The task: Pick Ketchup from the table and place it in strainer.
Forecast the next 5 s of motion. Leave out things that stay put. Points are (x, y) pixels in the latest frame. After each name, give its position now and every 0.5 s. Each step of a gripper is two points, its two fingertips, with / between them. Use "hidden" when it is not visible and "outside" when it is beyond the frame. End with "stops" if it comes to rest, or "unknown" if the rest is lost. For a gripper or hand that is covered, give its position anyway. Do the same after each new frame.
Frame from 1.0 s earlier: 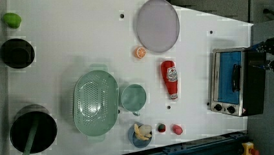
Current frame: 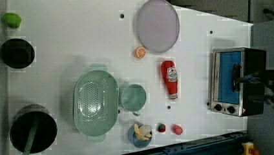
red ketchup bottle: (170, 78) (170, 78) (170, 78) (170, 78) (172, 78) (174, 76) (195, 75) (227, 69) (202, 74) (156, 86) (117, 93)
black robot gripper: (236, 80)/(249, 98) (216, 76)/(229, 87) (195, 71)/(208, 76) (173, 73)/(187, 74) (161, 86)/(176, 83) (165, 83)/(179, 81) (185, 81)/(200, 80) (212, 76)/(232, 76) (184, 82)/(206, 83) (140, 94)/(161, 94) (102, 100)/(121, 100)

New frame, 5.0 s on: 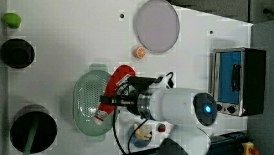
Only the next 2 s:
red ketchup bottle: (115, 93) (100, 95) (97, 98) stops
black robot gripper: (101, 99)/(119, 99) (97, 97)/(113, 97) (122, 88)/(137, 91) (182, 74)/(195, 74) (232, 81)/(235, 63)

